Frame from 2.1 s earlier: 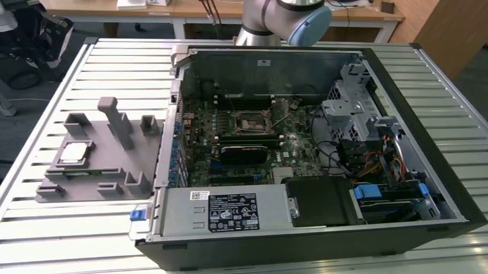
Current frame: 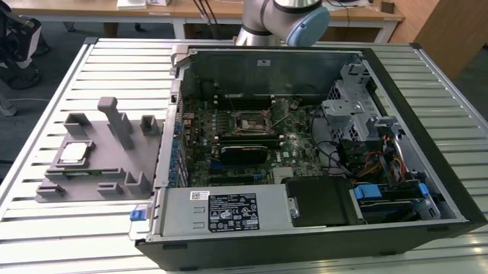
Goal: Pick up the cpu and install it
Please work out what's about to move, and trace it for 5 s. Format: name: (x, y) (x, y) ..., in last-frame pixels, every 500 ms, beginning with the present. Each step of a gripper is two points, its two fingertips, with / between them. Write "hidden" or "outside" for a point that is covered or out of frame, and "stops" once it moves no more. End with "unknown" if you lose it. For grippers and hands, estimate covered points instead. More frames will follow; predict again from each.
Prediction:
gripper: (38, 87)/(38, 87) (34, 87)/(34, 87) (30, 87)/(30, 87) (26, 87)/(26, 87) (23, 88)/(22, 88) (21, 89)/(21, 89) (20, 92)/(19, 92) (21, 95)/(21, 95) (24, 99)/(24, 99) (27, 102)/(26, 102) (28, 104)/(28, 104)

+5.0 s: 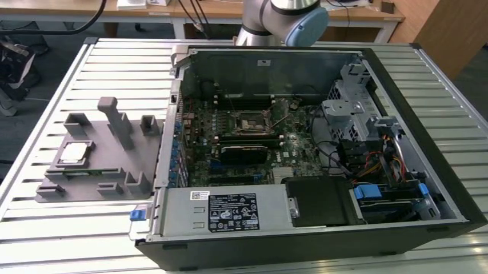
gripper: (28, 104)/(28, 104) (29, 106)/(29, 106) (31, 107)/(30, 107) (32, 108)/(31, 108) (34, 109)/(31, 109) (41, 111)/(25, 110) (47, 112)/(20, 111) (49, 114)/(22, 115) (53, 117)/(23, 118) (57, 120)/(23, 121) (60, 123)/(26, 124)

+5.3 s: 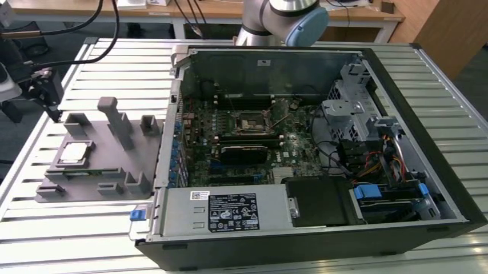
gripper: (61, 124)/(28, 126) (63, 125)/(30, 127) (64, 126)/(31, 128) (66, 128)/(34, 130) (68, 131)/(37, 132) (70, 132)/(39, 134) (71, 134)/(40, 136) (73, 137)/(43, 139) (75, 139)/(45, 141) (77, 140)/(48, 142) (80, 142)/(51, 144)

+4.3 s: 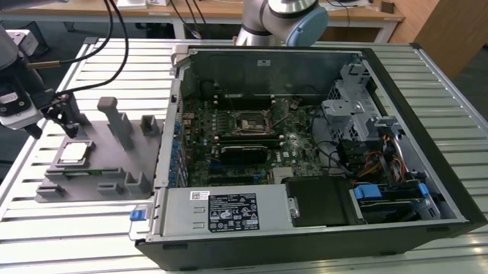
gripper: (76, 139)/(47, 141) (79, 141)/(50, 143) (81, 143)/(52, 145) (82, 145)/(54, 146) (84, 148)/(56, 148) (85, 149)/(58, 150) (86, 150)/(59, 151) (87, 152)/(60, 152) (88, 153)/(61, 154) stops

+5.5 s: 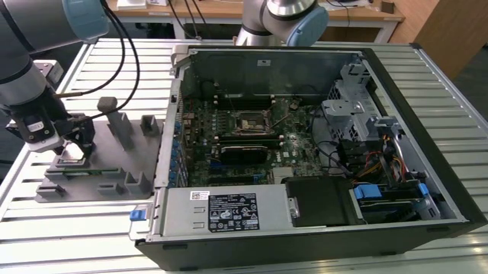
silver square CPU: (74, 152) (74, 152) (74, 152) (72, 151) (70, 147) (68, 145) (66, 144) (65, 142) (62, 139) (59, 136) (56, 133)
gripper: (93, 155)/(63, 156) (89, 156)/(68, 157) (89, 156)/(68, 156) (88, 154)/(67, 155) (86, 152)/(64, 152) (84, 150)/(63, 151) (83, 149)/(62, 149) (82, 147)/(60, 148) (79, 144)/(57, 144) (77, 141)/(54, 141) (74, 138)/(51, 138)

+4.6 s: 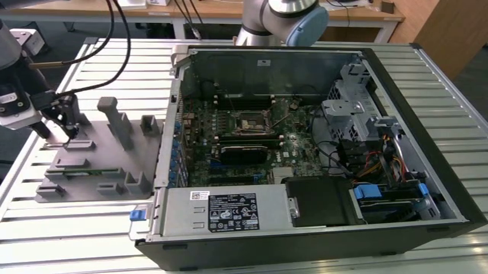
silver square CPU: (58, 135) (56, 133) (54, 130) (52, 128) (50, 126) (49, 124) (47, 122) (44, 120) (42, 117) (39, 115) (37, 112)
gripper: (76, 140)/(54, 140) (74, 137)/(51, 137) (72, 135)/(49, 135) (71, 133)/(47, 133) (69, 131)/(46, 132) (68, 130)/(44, 130) (66, 127)/(42, 128) (64, 125)/(40, 125) (63, 123)/(38, 123) (61, 120)/(36, 121) (59, 118)/(34, 118)

